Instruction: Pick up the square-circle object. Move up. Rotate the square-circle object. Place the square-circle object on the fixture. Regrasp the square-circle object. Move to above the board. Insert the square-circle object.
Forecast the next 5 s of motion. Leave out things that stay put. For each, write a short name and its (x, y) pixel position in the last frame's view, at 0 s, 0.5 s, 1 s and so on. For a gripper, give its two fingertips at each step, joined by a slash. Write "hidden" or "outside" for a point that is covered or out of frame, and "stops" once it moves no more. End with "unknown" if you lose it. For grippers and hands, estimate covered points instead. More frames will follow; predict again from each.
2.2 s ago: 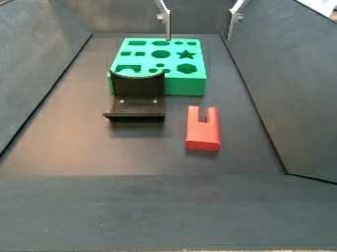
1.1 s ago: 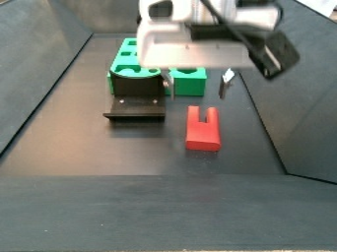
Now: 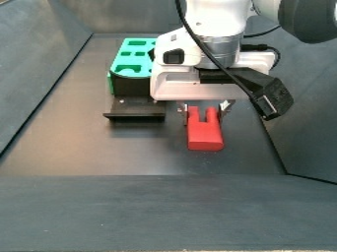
red square-circle object: (204, 129) (206, 130) (208, 127) (212, 113) (217, 97) (216, 86) (210, 86) (206, 83) (204, 80) (203, 77) (204, 75)
gripper: (193, 122)/(210, 121) (194, 122)/(212, 122) (196, 122)/(213, 122) (197, 105)/(215, 105) (204, 86)/(223, 86) (206, 79)/(226, 81) (207, 78)/(226, 84) (209, 77)/(224, 85) (212, 76)/(221, 86) (215, 75)/(218, 87) (218, 76)/(214, 86)

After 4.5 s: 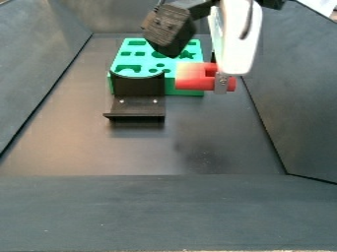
red square-circle object: (203, 77) (204, 75) (207, 73) (211, 71) (215, 69) (216, 75) (213, 94) (211, 107) (210, 110) stops
gripper: (215, 75)/(218, 87) (218, 76)/(214, 86) (221, 77)/(211, 85) (224, 78)/(208, 84) (225, 80)/(206, 82) (225, 84)/(206, 84) (221, 104)/(204, 105) (225, 118)/(194, 119) (231, 105)/(191, 106) (237, 83)/(193, 84) (236, 77)/(196, 84)

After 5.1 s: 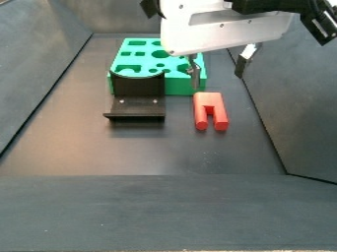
gripper: (235, 77)/(197, 86) (229, 74)/(202, 90) (223, 71)/(209, 93) (216, 70)/(217, 95) (209, 70)/(225, 95) (203, 72)/(232, 93) (198, 74)/(237, 90) (195, 77)/(239, 86) (194, 81)/(238, 82) (194, 91)/(237, 91) (192, 110)/(232, 111)

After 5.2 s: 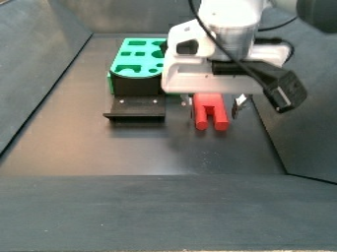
red square-circle object: (210, 110) (211, 106) (214, 88) (219, 63) (226, 35) (205, 23) (178, 21) (160, 21) (146, 19) (134, 21) (136, 37)
gripper: (192, 116)/(230, 116) (201, 116)/(218, 116) (203, 98)/(222, 99) (206, 77)/(226, 77) (211, 46)/(234, 48) (191, 33)/(212, 34) (167, 30)/(187, 32) (149, 30)/(169, 32) (135, 34)/(157, 34) (123, 33)/(144, 32) (126, 52)/(146, 52)

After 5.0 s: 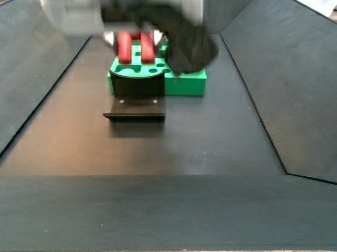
red square-circle object: (136, 37) (135, 63) (136, 85) (136, 89) stops
gripper: (126, 52)/(146, 52) (128, 83)/(146, 83) (127, 102)/(144, 102) (116, 99)/(153, 98) (110, 75)/(152, 74) (107, 47)/(151, 45) (110, 9)/(154, 6) (110, 10)/(154, 6) (110, 11)/(154, 7) (110, 10)/(156, 7) (110, 7)/(157, 6)

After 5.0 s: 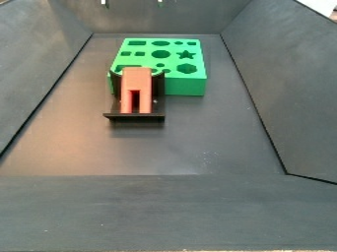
red square-circle object: (136, 89) (136, 89) (136, 89) (136, 89) (136, 89) (137, 89) (138, 79) (137, 57) hidden hidden hidden
gripper: (110, 7)/(157, 6) (109, 7)/(157, 3) (116, 34)/(160, 31) (119, 64)/(160, 61) (120, 83)/(158, 81) (120, 84)/(158, 82) (130, 77)/(148, 75) (128, 52)/(147, 50) (124, 18)/(146, 17) outside outside

